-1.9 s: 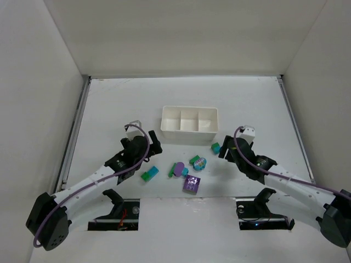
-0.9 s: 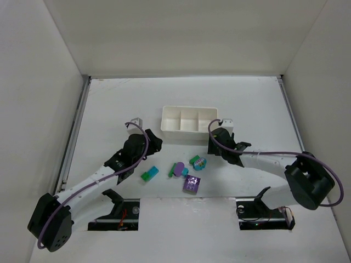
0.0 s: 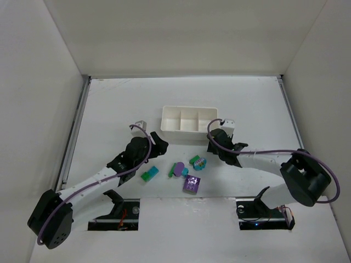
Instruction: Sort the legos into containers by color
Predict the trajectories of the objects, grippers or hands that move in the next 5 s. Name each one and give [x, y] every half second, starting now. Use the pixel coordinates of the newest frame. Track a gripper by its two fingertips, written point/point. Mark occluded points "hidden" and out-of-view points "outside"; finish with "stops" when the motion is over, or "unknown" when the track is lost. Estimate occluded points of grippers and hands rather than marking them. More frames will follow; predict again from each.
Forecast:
small green brick: hidden hidden hidden [179, 157] [179, 158] [179, 158] [175, 155] [162, 145] [163, 141] [165, 130] hidden
small teal brick: hidden hidden hidden hidden hidden hidden hidden [183, 155] hidden [191, 130] [191, 130]
robot's left gripper: [157, 145]/[167, 143] [158, 146]/[168, 143] [163, 147]/[172, 143] [171, 146]/[178, 143] [174, 154]/[180, 151] [179, 154]/[183, 152] [175, 150]/[179, 147] [159, 143]/[163, 140] [160, 139]/[164, 137] [162, 124]/[167, 122] [165, 121]/[171, 119]
robot's right gripper: [211, 145]/[220, 146] [212, 146]/[218, 147] [201, 150]/[207, 149] [180, 159]/[184, 156] [178, 162]/[183, 158] [179, 161]/[183, 157] [178, 158]/[182, 154] [184, 147]/[189, 144] [188, 120]/[194, 119] [196, 120]/[201, 120] [193, 154]/[207, 150]

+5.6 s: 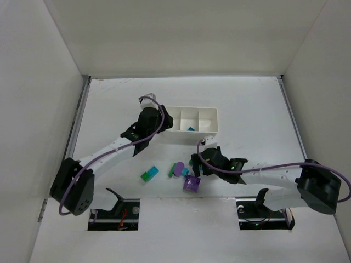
long green brick: [195, 160] [193, 159] [189, 153] [183, 152] [183, 151] [172, 143] [166, 134] [168, 127] [169, 122] hidden [169, 123]
teal oval printed brick: [200, 164] [200, 164] hidden hidden hidden hidden hidden hidden [189, 124] stops
robot's left gripper: [163, 121]/[172, 118] [164, 145]/[173, 142] [172, 151]/[181, 148] [178, 148]/[186, 144] [183, 148]/[186, 146] [174, 141]/[177, 138] [163, 135]/[167, 132] [164, 125]/[169, 123] [167, 120]/[171, 118] [166, 122]/[176, 118] [157, 113]/[176, 106]
robot's right gripper: [193, 168]/[209, 163] [193, 165]/[206, 161] [191, 158]/[203, 154] [182, 158]/[193, 152] [181, 156]/[191, 150] [182, 155]/[192, 149] [184, 135]/[195, 131] [185, 122]/[197, 119] [188, 119]/[199, 117] [191, 140]/[201, 137] [191, 139]/[208, 136]

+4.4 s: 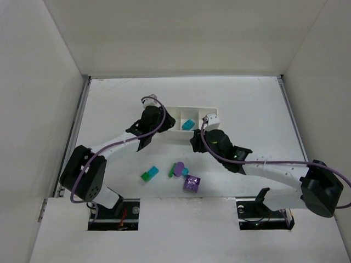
purple curved brick: [191, 187] [191, 187] [191, 187] [191, 187] [191, 187] [191, 187] [191, 187] [190, 186] [199, 187] [198, 187] hidden
purple rectangular brick: [192, 180] [192, 180] [192, 180] [192, 180] [192, 180] [192, 180] hidden hidden [189, 168] stops
thin green plate: [172, 170] [172, 170] [172, 170] [172, 170] [172, 170] [172, 170] [172, 170] [171, 169] [163, 164] stops
purple rounded brick: [179, 169] [179, 169] [179, 169] [179, 169] [179, 169] [179, 169] [179, 169] [178, 169] [170, 163] stops
small teal brick: [185, 172] [185, 172] [185, 172] [185, 172] [185, 172] [185, 172] [185, 172] hidden [175, 167] stops
robot's left gripper: [168, 122]/[174, 120] [156, 115]/[174, 108] [153, 112]/[172, 103] [149, 110]/[167, 100] [152, 113]/[169, 103] [147, 128]/[165, 120] [146, 134]/[165, 128] [146, 140]/[165, 134] [148, 144]/[166, 139] [151, 150]/[169, 147] [150, 149]/[168, 146]
robot's right gripper: [191, 139]/[199, 137] [190, 139]/[205, 136] [198, 134]/[216, 133] [197, 134]/[215, 134] [194, 155]/[199, 153] [188, 181]/[205, 175] [184, 187]/[200, 180] [182, 183]/[197, 177] [187, 174]/[202, 170] [187, 186]/[202, 179] [194, 188]/[199, 185]

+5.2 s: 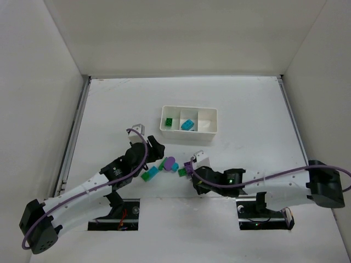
purple rectangular brick: [189, 168] [189, 168] [189, 168] [189, 168] [189, 168] hidden hidden [190, 153] [190, 149] [189, 147] [195, 138]
small green brick: [182, 172] [182, 172] [182, 172] [182, 172] [182, 172] [182, 172] [183, 170] [184, 159] [184, 154] [183, 151] [181, 149]
robot's left gripper: [154, 147]/[163, 146] [172, 154]/[176, 154] [173, 160]/[178, 161] [173, 160]/[178, 161] [167, 153]/[173, 153] [166, 155]/[171, 155] [167, 159]/[172, 159] [171, 160]/[181, 160] [176, 154]/[184, 154] [181, 150]/[185, 150] [182, 146]/[184, 146]
robot's right gripper: [194, 185]/[200, 182] [202, 123]/[208, 123] [205, 113]/[212, 113] [203, 114]/[211, 115] [200, 131]/[206, 130] [184, 173]/[194, 167] [188, 171]/[194, 168] [190, 157]/[196, 155] [189, 155]/[195, 153] [187, 153]/[193, 151] [191, 148]/[196, 147]

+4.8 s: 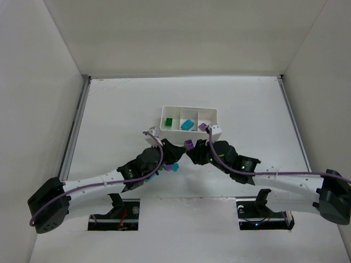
purple rectangular brick: [189, 146] [202, 128] [207, 118] [205, 120] stops
small green brick: [183, 150] [179, 148] [172, 141] [170, 125] [174, 123] [176, 127] stops
thin green plate: [163, 164] [163, 164] [163, 164] [163, 164] [163, 164] [163, 164] [163, 164] [163, 164] [164, 161] [165, 159] [164, 157]
purple rounded brick: [169, 163] [169, 163] [169, 163] [169, 163] [169, 163] [169, 163] [169, 163] [169, 162] [171, 159] [172, 157] [171, 155]
small teal brick: [175, 167] [175, 167] [175, 167] [175, 167] [175, 167] [175, 167] hidden hidden hidden [178, 157] [178, 155]
robot's left gripper: [182, 148]/[184, 148] [175, 148]/[177, 147] [166, 143]/[169, 142] [166, 126]/[168, 125] [170, 113]/[173, 113] [165, 115]/[176, 113] [152, 138]/[164, 136] [152, 155]/[163, 153] [154, 156]/[167, 153] [165, 150]/[173, 145] [167, 149]/[173, 144]
robot's right gripper: [188, 151]/[193, 150] [200, 136]/[205, 135] [204, 120]/[210, 121] [205, 117]/[216, 118] [198, 136]/[207, 135] [176, 168]/[190, 158] [171, 172]/[182, 162] [173, 168]/[179, 163] [175, 166]/[179, 162] [175, 163]/[180, 159] [176, 161]/[180, 157]

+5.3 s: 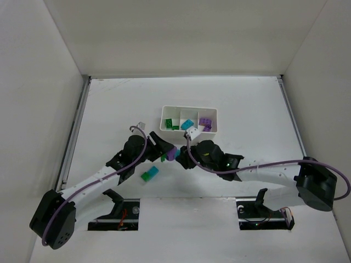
thin green plate: [164, 156] [164, 156] [163, 154] [162, 153] [160, 153] hidden hidden [160, 145] [153, 140] [156, 140] [160, 142]
purple rounded brick: [171, 153] [170, 154] [170, 152] [169, 150] [167, 150] [166, 148] [166, 149] [164, 149] [158, 143] [161, 143] [164, 145]
small teal brick: [178, 153] [176, 153] [176, 150] [176, 149] [173, 150] [172, 150] [172, 151] [175, 152] [180, 141] [185, 125] [185, 122]
robot's left gripper: [166, 150]/[173, 145] [166, 153]/[173, 148] [166, 152]/[172, 146] [164, 154]/[170, 143] [168, 152]/[170, 143] [167, 149]/[168, 144] [168, 151]/[169, 146] [168, 152]/[170, 148] [156, 141]/[158, 138] [160, 143]/[162, 140] [164, 144]/[167, 141]
robot's right gripper: [176, 158]/[181, 154] [175, 156]/[180, 153] [175, 155]/[180, 152] [176, 153]/[180, 150] [172, 154]/[176, 151] [168, 156]/[177, 150] [168, 155]/[178, 148] [169, 157]/[174, 154] [179, 144]/[184, 141] [182, 122]/[188, 120] [184, 121]/[198, 119]

